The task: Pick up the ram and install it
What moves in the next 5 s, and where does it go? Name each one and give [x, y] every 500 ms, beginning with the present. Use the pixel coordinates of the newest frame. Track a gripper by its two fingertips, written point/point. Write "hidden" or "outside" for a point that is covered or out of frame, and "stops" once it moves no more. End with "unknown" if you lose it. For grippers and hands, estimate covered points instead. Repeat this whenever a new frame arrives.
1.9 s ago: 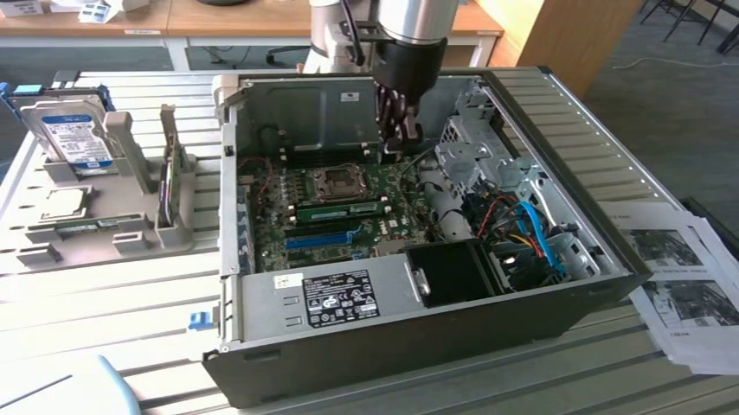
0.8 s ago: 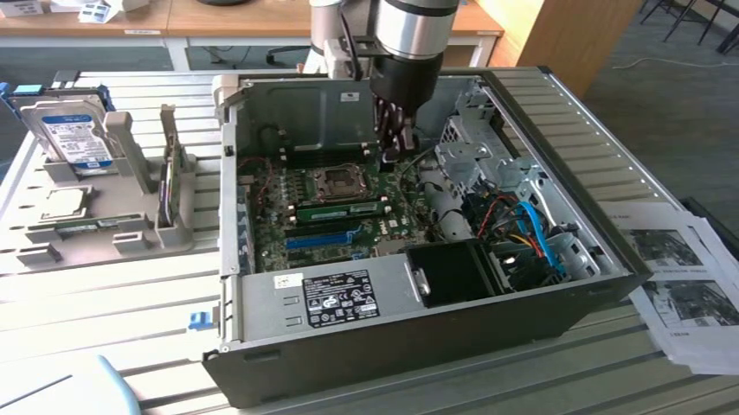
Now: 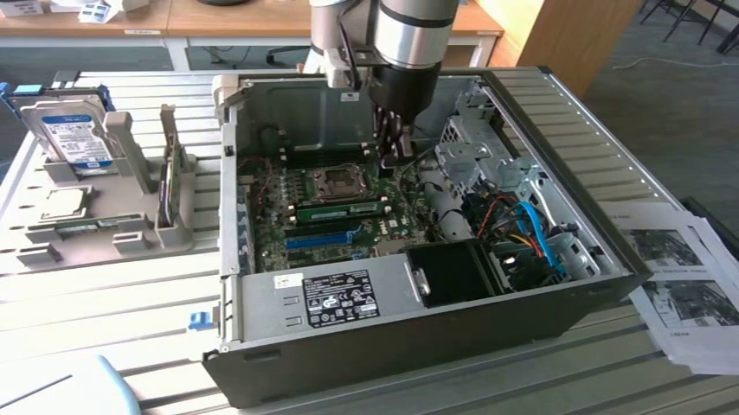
black robot gripper: [382, 178]/[379, 173] [382, 181]/[378, 176] [381, 184]/[378, 179] [380, 187]/[378, 182] [380, 190]/[378, 185] [380, 192]/[378, 188] [380, 194]/[378, 190] stops

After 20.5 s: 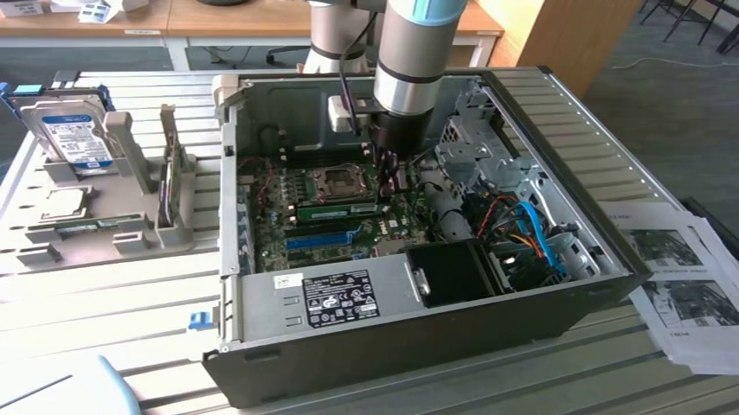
black robot gripper: [381, 205]/[379, 201] [382, 203]/[380, 198] [382, 200]/[380, 195] [382, 197]/[380, 193] [382, 196]/[380, 192] [381, 196]/[379, 191] [379, 196]/[377, 192] [377, 197]/[375, 192] [375, 197]/[373, 193] [369, 197]/[367, 193] [364, 197]/[361, 193]

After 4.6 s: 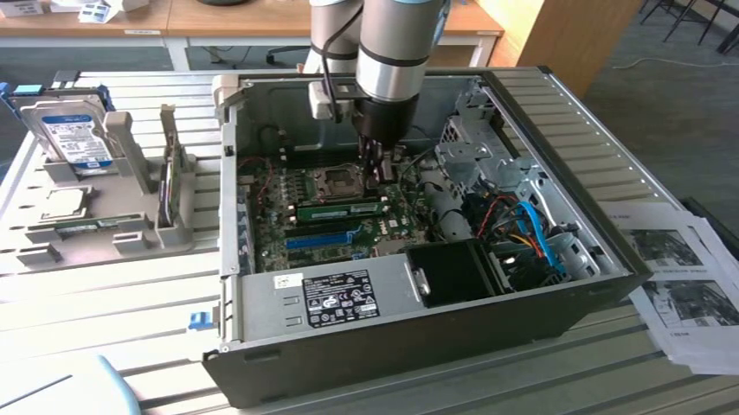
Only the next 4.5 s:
black robot gripper: [368, 197]/[366, 193] [363, 197]/[360, 193] [356, 198]/[354, 193] [350, 198]/[348, 194] [344, 199]/[341, 194] [336, 199]/[335, 195] [333, 200]/[332, 195] [330, 200]/[329, 196] stops

